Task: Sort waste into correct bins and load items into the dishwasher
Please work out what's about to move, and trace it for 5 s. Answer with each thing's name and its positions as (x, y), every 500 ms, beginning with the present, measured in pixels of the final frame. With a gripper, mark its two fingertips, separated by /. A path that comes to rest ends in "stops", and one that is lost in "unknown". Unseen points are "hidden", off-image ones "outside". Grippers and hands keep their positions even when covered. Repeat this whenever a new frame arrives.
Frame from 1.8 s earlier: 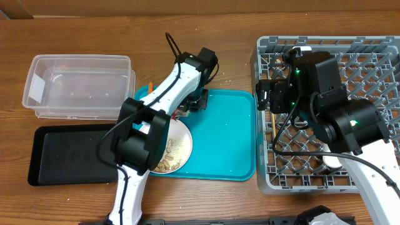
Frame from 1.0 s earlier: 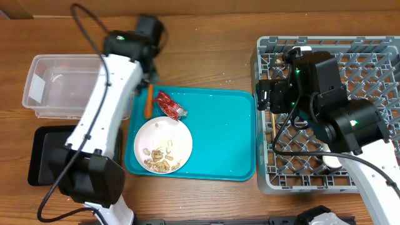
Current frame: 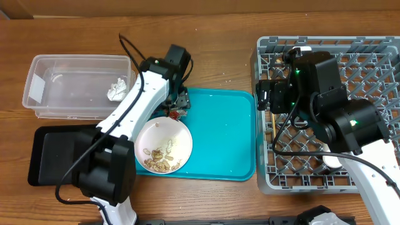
red wrapper: (170, 105) (170, 105) (166, 105) (128, 94) (95, 99) stops
orange carrot: hidden hidden hidden (149, 101) (149, 101) hidden (149, 101) (149, 96) (150, 91) (142, 93) (118, 123)
robot's left gripper: (157, 110)/(180, 105) (162, 111)/(174, 108) (166, 107)/(166, 107) (112, 90)/(112, 90) (108, 86)/(120, 78) (157, 92)/(177, 93) (145, 103)/(161, 103) (149, 107)/(154, 107) (148, 90)/(151, 90) (139, 95)/(143, 94) (102, 135)/(106, 132)

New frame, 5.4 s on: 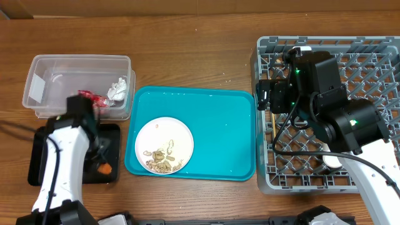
white plate: (164, 146) (164, 146) (164, 146) (164, 146) (157, 134) (159, 126) (154, 129) (147, 133) (125, 130) (92, 122) (83, 120)
peanuts and rice scraps: (162, 158) (162, 158) (162, 158) (162, 158) (161, 148) (148, 130) (140, 133) (134, 141) (116, 141) (89, 137) (89, 146)
robot's left gripper: (94, 166)/(97, 162) (94, 167)/(101, 151) (134, 124)/(157, 115) (179, 131)/(197, 134) (184, 132)/(185, 133) (185, 128)/(185, 128) (192, 134)/(192, 134) (184, 135)/(184, 135) (153, 127)/(153, 127) (118, 107)/(119, 107) (104, 104)/(104, 104)

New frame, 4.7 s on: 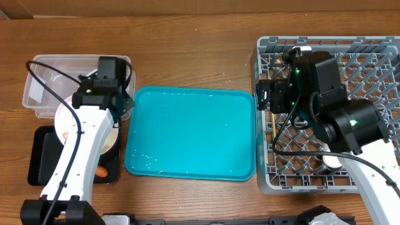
white plate: (88, 124) (80, 117) (81, 127) (80, 127) (81, 126) (83, 128) (87, 129) (93, 129) (100, 131) (103, 133) (105, 137)
peanuts and rice scraps: (86, 139) (92, 151) (91, 155) stops
robot's left gripper: (111, 109)/(111, 109) (104, 101)/(104, 101) (101, 110)/(101, 110) (98, 111)/(98, 111) (100, 110)/(100, 110) (102, 114)/(102, 113) (107, 114)/(107, 114) (107, 116)/(107, 116) (115, 119)/(116, 119) (116, 119)/(116, 119) (119, 124)/(119, 124)

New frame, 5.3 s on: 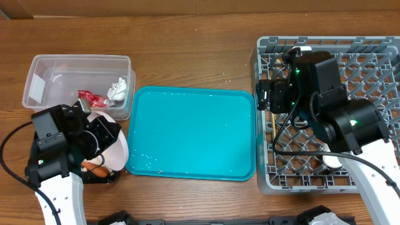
white plate: (107, 140) (110, 131) (112, 127) (114, 127) (121, 118) (170, 61) (228, 56) (266, 75) (277, 83) (277, 88) (272, 92)
robot's left gripper: (118, 125)/(118, 125) (120, 114)/(120, 114) (121, 116)/(121, 116) (125, 124)/(125, 124) (123, 108)/(123, 108) (180, 66)/(180, 66) (229, 56)/(229, 56) (261, 78)/(261, 78) (277, 81)/(277, 81) (275, 81)/(276, 81) (263, 80)/(268, 68)

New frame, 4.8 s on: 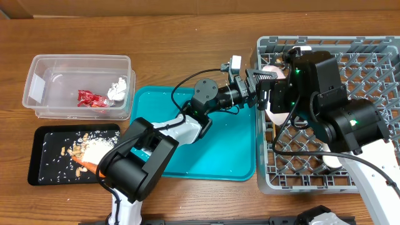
white plate: (277, 95) (262, 85) (258, 89) (218, 115) (194, 130) (194, 130) (194, 130) (193, 130) (192, 130) (192, 127) (192, 117)
robot's left gripper: (270, 88)/(276, 75) (238, 67)/(240, 53) (243, 78)/(249, 66) (251, 74)/(258, 66) (226, 84)/(240, 72) (172, 90)/(203, 88) (159, 118)/(182, 118) (166, 126)/(168, 126) (161, 130)/(162, 130) (163, 129)/(164, 129) (167, 129)/(168, 129)
robot's right gripper: (258, 91)/(294, 87) (258, 91)/(294, 87) (258, 91)/(294, 87) (258, 91)/(294, 87) (258, 91)/(294, 87) (258, 91)/(294, 87) (244, 93)/(277, 87) (223, 126)/(236, 125) (226, 132)/(236, 133) (219, 138)/(229, 138) (213, 133)/(228, 132)

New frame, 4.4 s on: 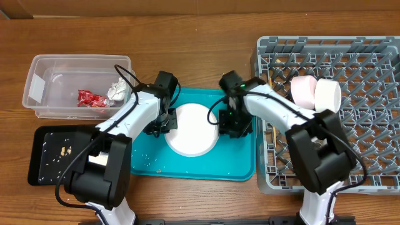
white plate: (192, 129) (192, 119) (193, 108) (193, 102) (193, 102) (193, 102) (199, 100) (208, 95) (217, 89) (224, 94) (229, 95)
robot's left gripper: (162, 131)/(163, 131) (168, 129)/(168, 129) (165, 119)/(168, 119) (162, 82)/(178, 80) (165, 73)/(179, 71) (172, 80)/(185, 78) (176, 83)/(187, 82) (187, 83)/(193, 82) (195, 81)/(199, 80) (206, 83)/(208, 83) (218, 88)/(218, 88)
robot's right gripper: (220, 136)/(231, 137) (213, 135)/(227, 135) (211, 123)/(227, 122) (212, 118)/(229, 118) (212, 117)/(229, 118) (206, 121)/(223, 121) (205, 122)/(223, 122) (205, 123)/(223, 123) (207, 124)/(224, 124) (210, 117)/(229, 116) (213, 120)/(232, 119)

